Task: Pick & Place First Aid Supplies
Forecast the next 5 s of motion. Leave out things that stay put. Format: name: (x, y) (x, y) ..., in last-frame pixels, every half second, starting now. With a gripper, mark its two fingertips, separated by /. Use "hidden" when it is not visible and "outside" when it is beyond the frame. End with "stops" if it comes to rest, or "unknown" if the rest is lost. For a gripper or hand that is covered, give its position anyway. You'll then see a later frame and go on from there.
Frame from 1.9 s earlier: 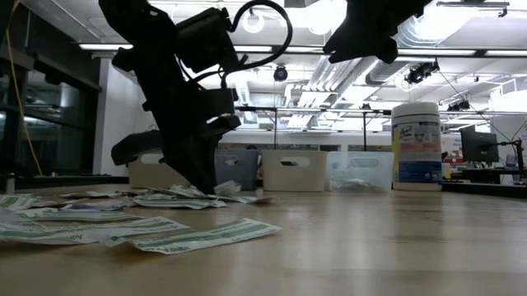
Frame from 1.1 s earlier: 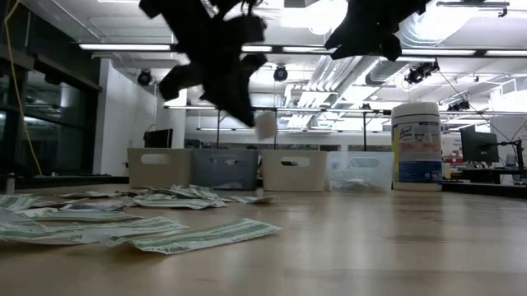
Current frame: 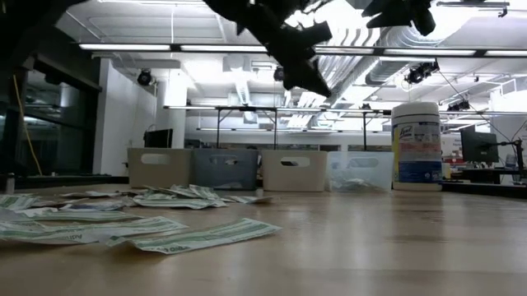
small white packet: (335, 91) (352, 127) (346, 131) (361, 117) (366, 83) (370, 71) (371, 77) (364, 104) (355, 131) (354, 131) (355, 137)
robot's left gripper: (328, 94)/(328, 94) (343, 127)/(343, 127) (340, 131)/(340, 131) (354, 111)/(354, 111) (354, 63)/(354, 63) (356, 61)/(356, 61) (342, 73)/(339, 73) (295, 68)/(290, 67) (291, 43)/(286, 41) (300, 39)/(296, 35) (228, 24)/(230, 19)
robot's right gripper: (361, 18)/(366, 26) (371, 8)/(376, 17) (375, 18)/(380, 26) (395, 65)/(392, 63) (382, 77)/(376, 74) (371, 85)/(367, 83) (373, 88)/(373, 88) (368, 119)/(368, 119) (357, 140)/(357, 140) (357, 139)/(357, 139) (360, 144)/(360, 144)

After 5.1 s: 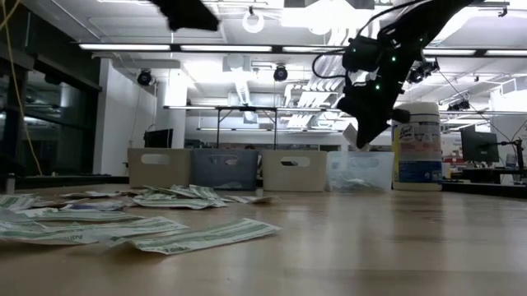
small white packet: (356, 138) (358, 150) (357, 160) (355, 170) (354, 176) stops
small grey printed packet: (183, 190) (183, 190) (183, 190) (183, 190) (183, 190) (183, 190) (183, 190) (183, 190) (183, 190) (183, 190) (197, 178)
robot's left gripper: (215, 29)/(216, 24) (183, 41)/(184, 34) (180, 37)/(178, 30) (162, 93)/(161, 88) (164, 141)/(168, 136) (166, 171)/(173, 169) (172, 181)/(181, 178) (170, 185)/(181, 183) (179, 190)/(190, 187) (179, 190)/(190, 187) (185, 188)/(185, 188)
robot's right gripper: (360, 148)/(360, 148) (359, 156)/(360, 156) (343, 143)/(352, 146) (334, 99)/(341, 104) (351, 67)/(357, 74) (360, 50)/(364, 58) (362, 50)/(365, 59) (362, 50)/(364, 58) (362, 48)/(364, 57) (364, 51)/(366, 60) (367, 55)/(370, 64)

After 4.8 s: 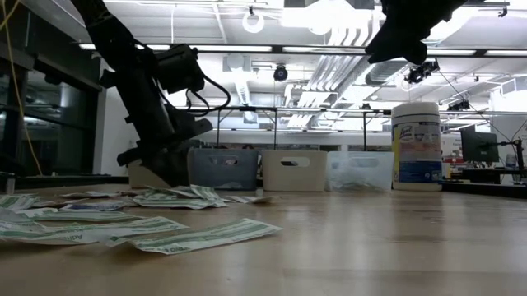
small grey printed packet: (184, 190) (215, 160) (246, 130) (278, 100) (296, 55) (298, 50) (301, 49) (302, 53) (299, 80) (293, 110) (288, 129)
robot's left gripper: (183, 189)/(188, 188) (190, 186)/(190, 186) (219, 164)/(219, 164) (271, 93)/(271, 93) (285, 48)/(285, 48) (287, 46)/(287, 46) (289, 43)/(289, 43) (275, 48)/(276, 46) (230, 31)/(228, 30) (206, 50)/(205, 46) (184, 50)/(182, 45)
robot's right gripper: (366, 54)/(368, 62) (370, 58)/(373, 66) (372, 59)/(375, 68) (371, 60)/(373, 68) (326, 36)/(328, 47) (303, 44)/(307, 59) (300, 57)/(301, 61) (301, 60)/(301, 60) (303, 90)/(303, 90) (290, 113)/(290, 113) (288, 131)/(288, 131)

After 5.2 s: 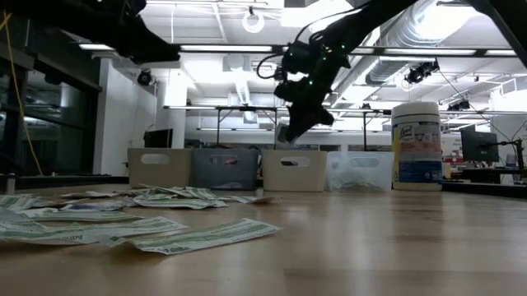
small grey printed packet: (287, 134) (291, 154) hidden hidden hidden hidden hidden hidden hidden hidden hidden
square packet with dark label: (138, 192) (138, 192) (138, 192) (138, 192) (138, 192) (139, 192) (145, 192) (149, 190) (159, 177) (179, 151) (199, 124)
robot's left gripper: (178, 56)/(176, 51) (172, 74)/(170, 69) (157, 100)/(154, 94) (132, 140)/(124, 138) (129, 180)/(120, 178) (133, 191)/(124, 194) (125, 211)/(118, 215) (124, 212)/(123, 213) (137, 183)/(137, 183) (203, 99)/(203, 99) (204, 93)/(204, 93)
robot's right gripper: (290, 139)/(290, 139) (293, 144)/(296, 145) (302, 126)/(308, 129) (321, 89)/(324, 90) (335, 69)/(337, 71) (339, 68)/(340, 71) (343, 68)/(344, 72) (345, 69)/(345, 72) (335, 58)/(335, 63) (316, 41)/(315, 47) (315, 42)/(315, 48)

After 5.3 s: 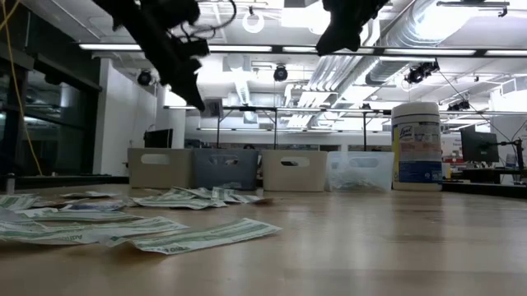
square packet with dark label: (211, 109) (227, 125) (225, 140) hidden hidden hidden hidden hidden hidden hidden hidden
flat white printed sachet: (91, 195) (91, 195) (91, 195) (91, 195) (91, 195) (91, 195) (91, 195) (91, 195) (89, 194) (99, 187) (99, 187)
robot's left gripper: (204, 110)/(204, 110) (219, 128)/(219, 128) (222, 132)/(222, 132) (221, 133)/(221, 132) (160, 132)/(155, 128) (107, 140)/(96, 136) (95, 161)/(74, 158) (98, 194)/(70, 196) (96, 207)/(72, 209) (87, 209)/(86, 209) (94, 200)/(94, 200)

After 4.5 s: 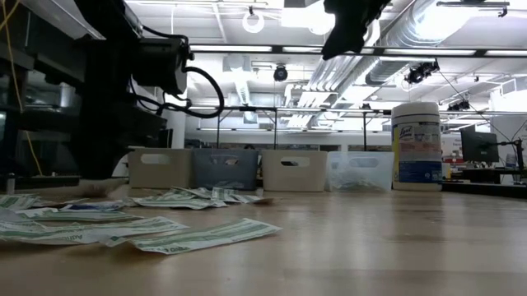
flat white printed sachet: (99, 187) (99, 187) (96, 192) (92, 193) (94, 191) (109, 180) (169, 131) (222, 87) (244, 66) stops
robot's left gripper: (87, 209)/(86, 209) (94, 200)/(94, 200) (105, 184)/(94, 184) (88, 199)/(73, 201) (65, 216)/(62, 216) (80, 201)/(80, 201) (155, 152)/(155, 152) (217, 93)/(217, 93) (238, 74)/(238, 74) stops
robot's right gripper: (323, 54)/(324, 59) (323, 52)/(323, 57) (325, 53)/(325, 58) (327, 54)/(327, 59) (327, 54)/(327, 59) (327, 54)/(327, 59) (313, 56)/(312, 64) (280, 50)/(278, 60) (270, 40)/(270, 48) (257, 43)/(259, 59) (243, 47)/(246, 62)

